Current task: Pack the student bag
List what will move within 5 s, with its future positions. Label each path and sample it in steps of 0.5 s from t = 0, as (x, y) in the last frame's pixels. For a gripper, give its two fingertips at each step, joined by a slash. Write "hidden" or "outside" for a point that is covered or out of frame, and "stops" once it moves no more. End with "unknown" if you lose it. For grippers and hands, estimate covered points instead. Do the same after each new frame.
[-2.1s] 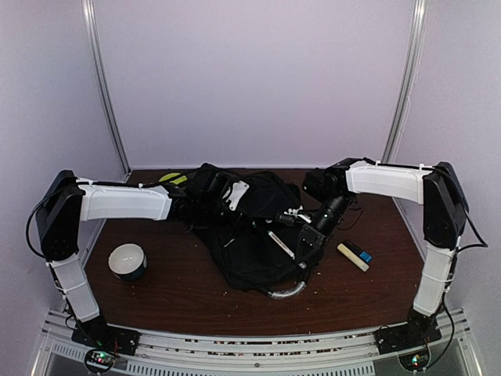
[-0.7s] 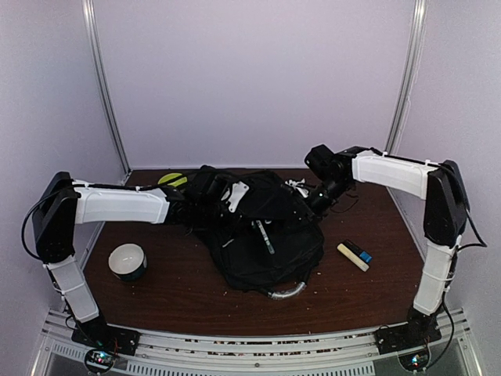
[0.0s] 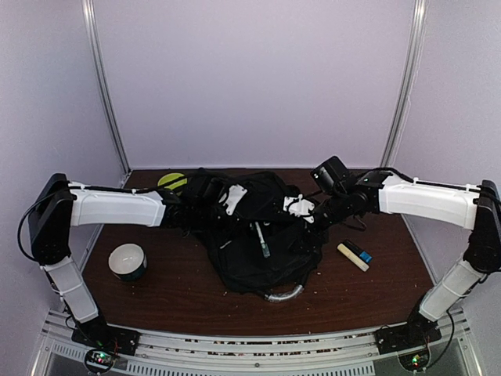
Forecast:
robot's right gripper: (289, 250)/(293, 220) (271, 252)/(271, 230) (269, 264)/(269, 263) (266, 256)/(266, 255) (263, 238)/(263, 237) (263, 231)/(263, 231) (263, 226)/(263, 225) (261, 236)/(261, 235) (259, 224)/(259, 224) (280, 230)/(281, 222) (359, 250)/(361, 244)

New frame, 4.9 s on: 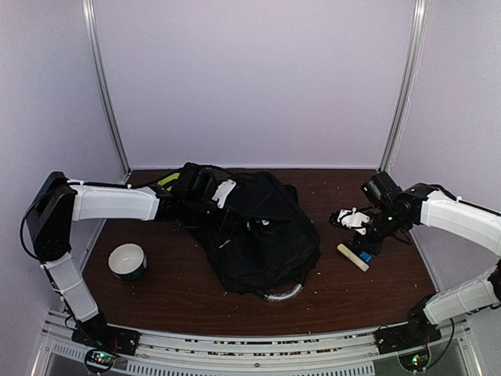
black marker with blue cap: (357, 251) (357, 251) (357, 251) (357, 251) (352, 242) (345, 226) (307, 224) (282, 232) (266, 235) (255, 232) (251, 229)
robot's right gripper: (352, 249)/(354, 243) (372, 259)/(376, 254) (367, 258)/(372, 250) (363, 260)/(370, 251) (366, 257)/(370, 252) (359, 236)/(364, 230) (313, 239)/(316, 234) (284, 250)/(288, 247) (271, 248)/(276, 246) (257, 244)/(263, 243) (247, 239)/(257, 240)

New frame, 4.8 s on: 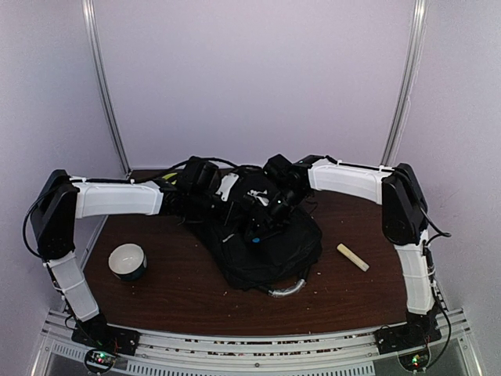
black marker with blue cap: (251, 230) (251, 228) (254, 233) (254, 233) hidden hidden hidden hidden hidden hidden (240, 219)
robot's right gripper: (246, 240)/(256, 241) (262, 237)/(273, 237) (294, 232)/(294, 228) (279, 231)/(279, 230) (269, 239)/(269, 239) (257, 240)/(256, 240) (263, 240)/(262, 239) (260, 241)/(260, 241) (252, 228)/(252, 227) (255, 228)/(255, 227) (291, 241)/(291, 228)

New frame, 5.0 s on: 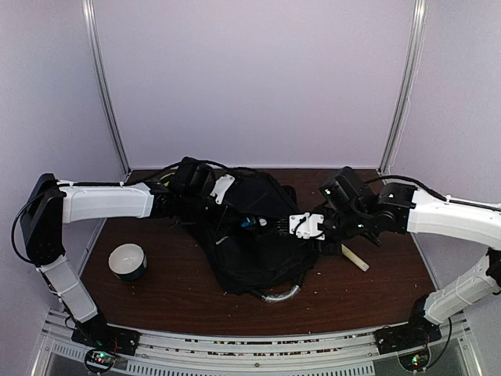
pale yellow highlighter: (353, 257) (353, 257) (353, 257) (353, 257) (355, 253) (344, 221) (324, 224) (303, 231) (284, 237) stops
robot's right gripper: (302, 246)/(302, 232) (365, 265)/(370, 251) (366, 273)/(373, 260) (360, 268)/(366, 259) (361, 263)/(365, 258) (351, 233)/(355, 229) (306, 232)/(309, 228) (286, 252)/(290, 249) (288, 246)/(294, 245) (284, 242)/(294, 240) (289, 235)/(306, 231)

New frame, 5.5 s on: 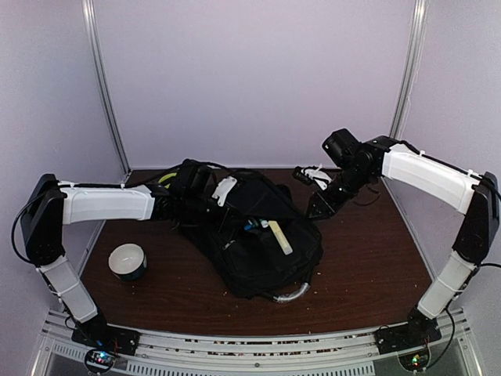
pale yellow highlighter: (280, 237) (280, 238) (280, 238) (279, 238) (274, 227) (268, 215) hidden hidden hidden hidden hidden
robot's left gripper: (245, 221)/(245, 221) (244, 221)/(245, 222) (244, 221)/(244, 222) (243, 222)/(244, 223) (243, 222)/(243, 222) (241, 222)/(242, 222) (241, 221)/(242, 221) (234, 211)/(242, 218) (192, 212)/(214, 218) (178, 239)/(200, 235) (185, 238)/(205, 232)
robot's right gripper: (307, 219)/(313, 214) (297, 203)/(297, 203) (292, 251)/(292, 250) (293, 260)/(292, 259) (284, 246)/(284, 246) (274, 229)/(274, 228) (272, 222)/(273, 222) (279, 226)/(282, 217) (257, 235)/(259, 221) (222, 264)/(221, 249) (224, 266)/(223, 251)

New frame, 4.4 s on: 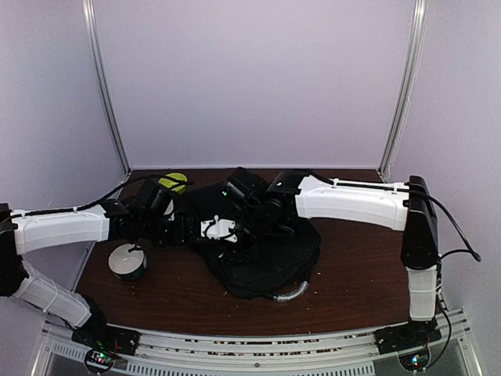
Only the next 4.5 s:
robot's left gripper: (177, 238)/(200, 234) (184, 238)/(205, 231) (187, 239)/(205, 233) (188, 240)/(206, 234) (195, 250)/(211, 242) (197, 248)/(212, 238) (197, 247)/(212, 237) (198, 248)/(213, 238) (199, 248)/(214, 237) (204, 251)/(219, 239)
robot's right gripper: (225, 263)/(224, 248) (224, 264)/(222, 249) (222, 258)/(222, 253) (227, 239)/(227, 238) (236, 222)/(237, 221) (225, 223)/(229, 212) (231, 252)/(235, 241) (231, 251)/(235, 243) (233, 247)/(234, 246) (238, 240)/(238, 239)

